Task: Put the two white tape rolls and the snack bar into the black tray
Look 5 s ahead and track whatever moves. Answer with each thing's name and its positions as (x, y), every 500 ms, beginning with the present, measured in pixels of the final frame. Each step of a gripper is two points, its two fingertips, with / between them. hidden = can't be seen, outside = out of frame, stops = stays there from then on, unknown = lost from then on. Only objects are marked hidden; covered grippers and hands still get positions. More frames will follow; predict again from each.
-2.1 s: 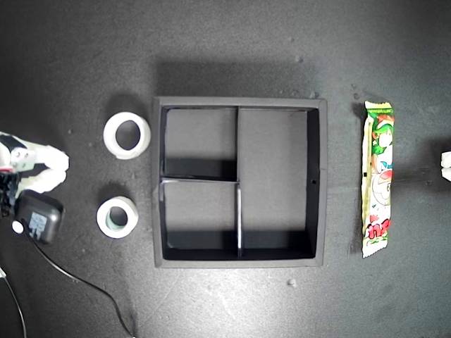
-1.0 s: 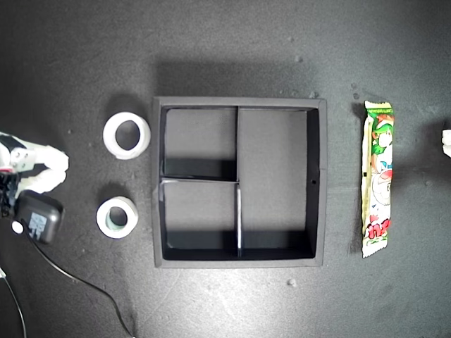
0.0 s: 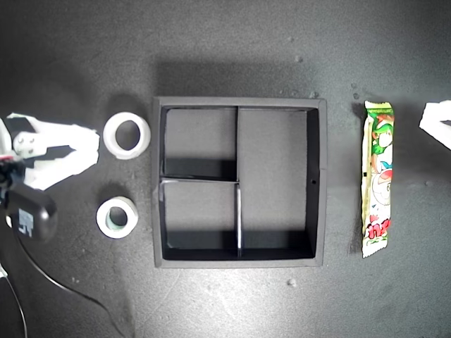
large white tape roll: (127, 135) (127, 135) (127, 135) (127, 135) (132, 132) (129, 132) (105, 129) (119, 133) (176, 144) (193, 146) (206, 148)
colorful wrapped snack bar: (378, 179) (378, 179) (378, 179) (378, 179) (378, 179) (381, 176) (385, 191) (372, 218) (295, 227) (284, 230) (275, 224)
left gripper: (97, 142)/(97, 156) (107, 140)/(96, 156) (117, 137)/(95, 157) (126, 134)/(94, 157) (144, 127)/(117, 144) (131, 131)/(119, 141) (108, 131)/(96, 143) (124, 135)/(111, 150) (181, 143)/(165, 155) (200, 141)/(181, 156) (211, 138)/(190, 157)
right gripper: (425, 111)/(421, 123) (406, 135)/(413, 146) (386, 158)/(406, 169) (367, 182)/(399, 192) (357, 180)/(392, 192) (360, 161)/(387, 175) (367, 178)/(392, 191) (346, 210)/(374, 219) (268, 224)/(298, 230) (263, 228)/(294, 233) (266, 223)/(298, 229)

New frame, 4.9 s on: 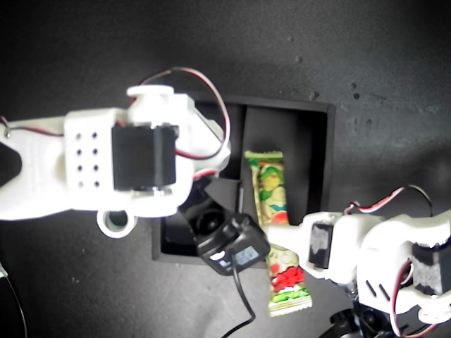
small white tape roll: (117, 217) (117, 217) (117, 217) (117, 217) (118, 215) (118, 213) (112, 214) (94, 219) (126, 237) (185, 236) (192, 229)
colorful wrapped snack bar: (276, 232) (273, 192) stops
left gripper: (215, 140)/(195, 157) (195, 132)/(170, 156) (79, 194)/(58, 225) (111, 241)/(84, 263) (116, 228)/(93, 249) (120, 216)/(101, 234) (116, 211)/(101, 227) (99, 216)/(88, 232) (130, 235)/(117, 252) (188, 232)/(175, 248) (192, 227)/(178, 246)
right gripper: (259, 231)/(290, 236) (293, 189)/(328, 200) (432, 184)/(450, 199) (438, 192)/(443, 208) (433, 187)/(437, 201) (429, 181)/(432, 194) (431, 173)/(432, 185) (442, 161)/(443, 172) (441, 167)/(444, 178) (440, 170)/(443, 181) (440, 171)/(443, 182)

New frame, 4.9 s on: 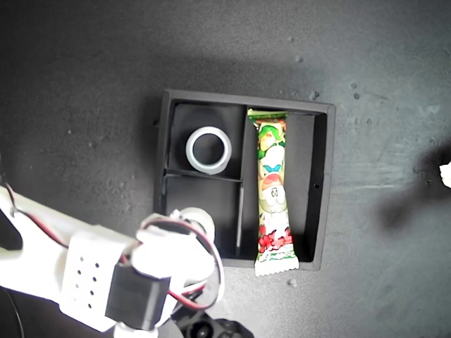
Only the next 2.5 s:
small white tape roll: (193, 230) (190, 225) stops
left gripper: (195, 226)/(182, 244) (181, 233)/(163, 255) (158, 226)/(140, 249) (123, 198)/(111, 218) (88, 170)/(83, 186) (66, 153)/(66, 168)

